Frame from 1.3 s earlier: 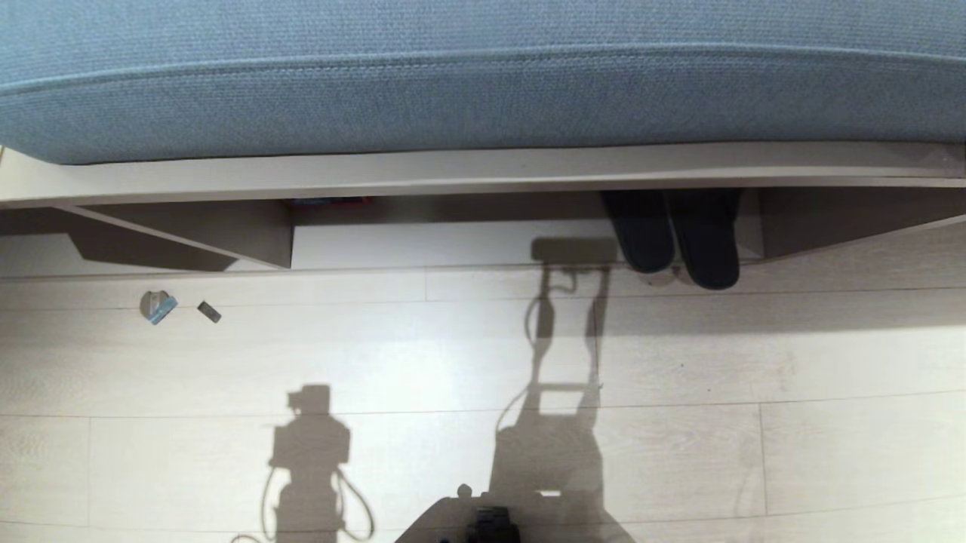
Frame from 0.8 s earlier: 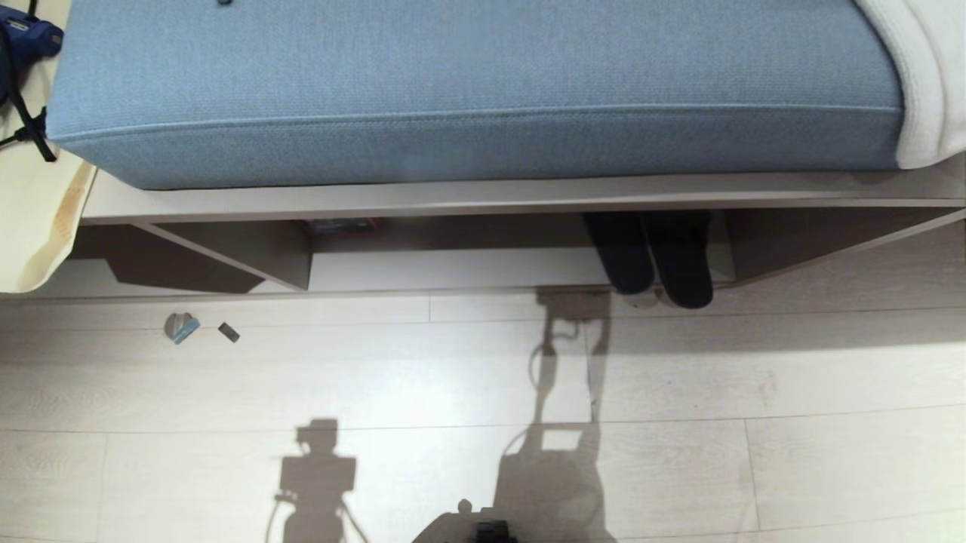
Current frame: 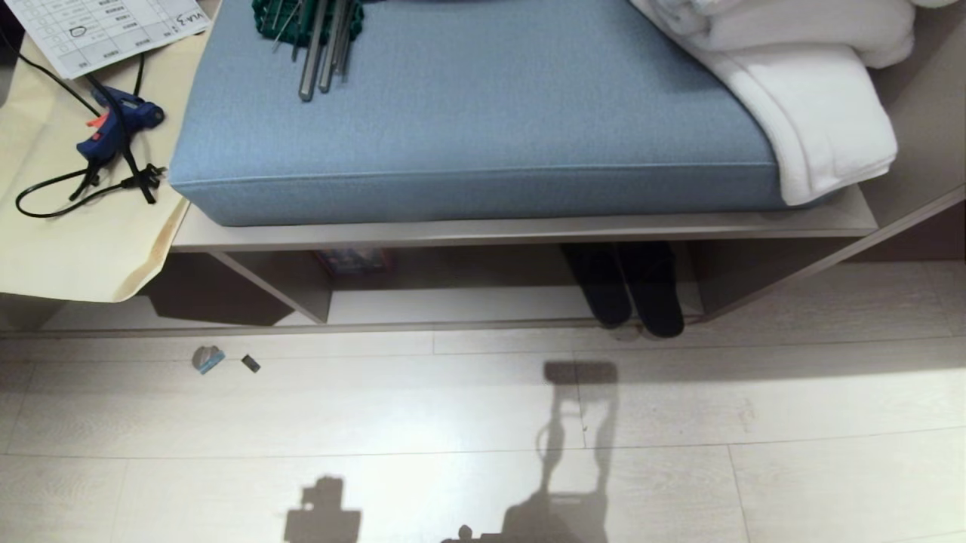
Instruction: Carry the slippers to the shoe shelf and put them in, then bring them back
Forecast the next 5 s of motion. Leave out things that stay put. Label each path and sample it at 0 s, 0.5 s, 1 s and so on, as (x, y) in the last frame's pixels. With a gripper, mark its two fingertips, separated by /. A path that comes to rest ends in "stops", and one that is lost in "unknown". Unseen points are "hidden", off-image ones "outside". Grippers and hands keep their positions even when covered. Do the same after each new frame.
black slipper: (595, 271) (588, 294) (581, 317) (574, 339) (569, 362) (566, 385) (564, 406) (563, 415) (563, 415) (564, 404) (566, 386)
black slipper: (648, 279) (638, 302) (629, 324) (621, 347) (614, 368) (610, 391) (606, 412) (605, 421) (605, 421) (607, 410) (610, 392)

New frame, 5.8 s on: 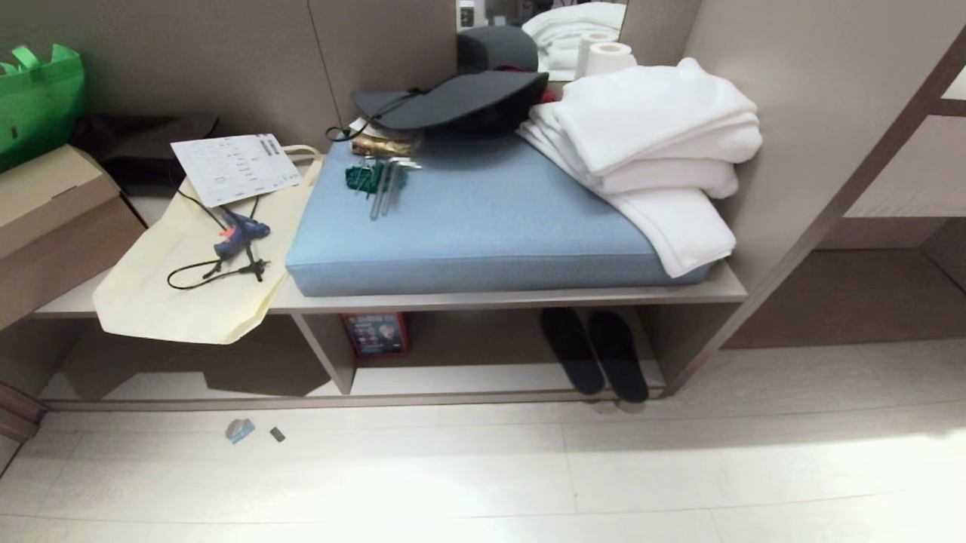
black slipper: (571, 348) (576, 326) (583, 303) (591, 280) (601, 256) (614, 232) (631, 205) (652, 178) (677, 150) (708, 123) (715, 117)
black slipper: (617, 356) (624, 333) (632, 311) (644, 288) (658, 265) (676, 243) (699, 217) (730, 193) (769, 168) (810, 144) (819, 138)

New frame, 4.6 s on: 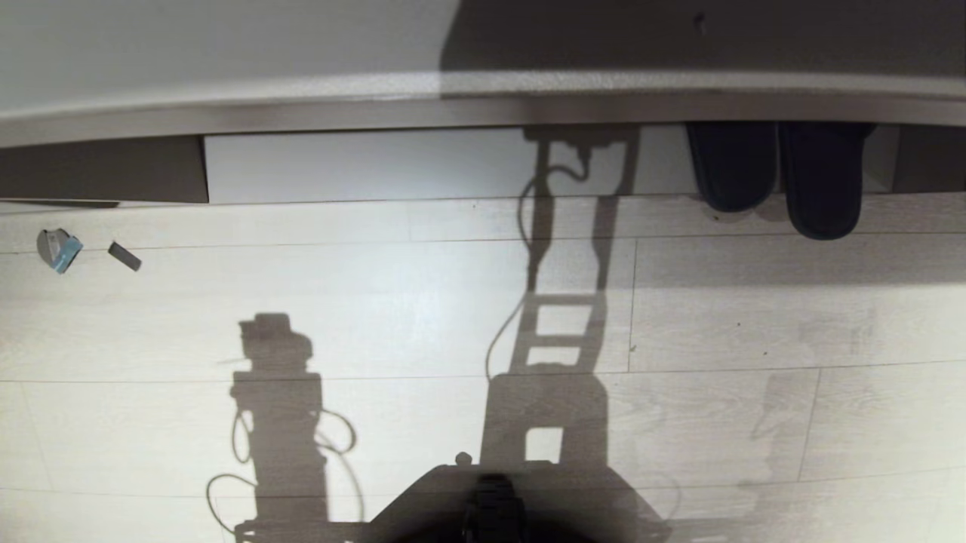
robot's right gripper: outside outside (935, 412)/(938, 411) (839, 255)/(880, 241) (804, 165)/(892, 146) (778, 126)/(879, 110) (763, 97)/(868, 95) (752, 103)/(858, 101) (767, 104)/(878, 107) (771, 92)/(881, 98) (766, 60)/(866, 78)

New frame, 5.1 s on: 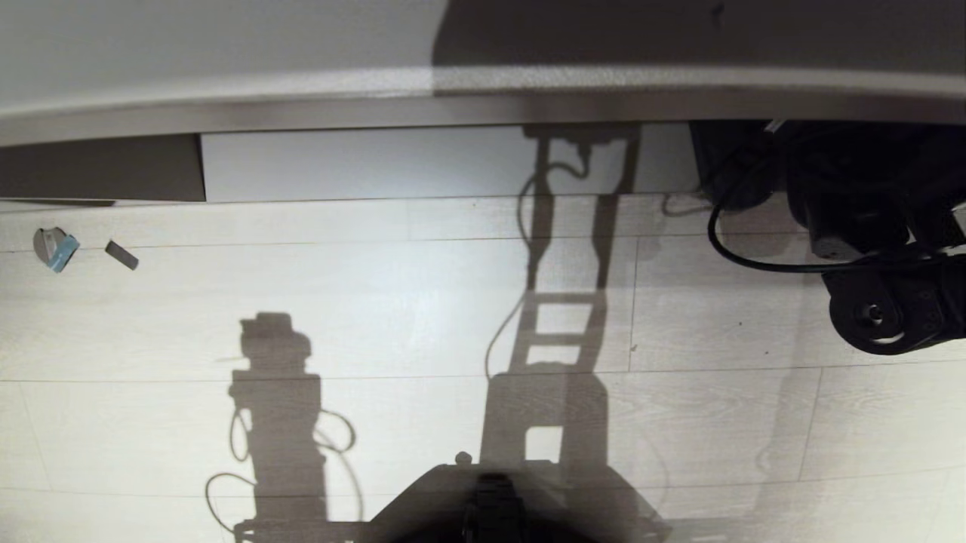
black slipper: (717, 116) (719, 114) (719, 110) (725, 124) (732, 169) (749, 214) (875, 256) (954, 264) hidden (939, 483) (891, 519)
black slipper: (823, 137) (819, 134) (814, 130) (819, 141) (837, 182) (866, 220) hidden hidden hidden hidden (954, 490)
robot's right gripper: (771, 46)/(869, 68) (756, 47)/(832, 66) (783, 52)/(786, 53) (779, 57)/(782, 58) (775, 122)/(779, 122) (798, 187)/(802, 186) (914, 229)/(918, 228) outside outside outside outside

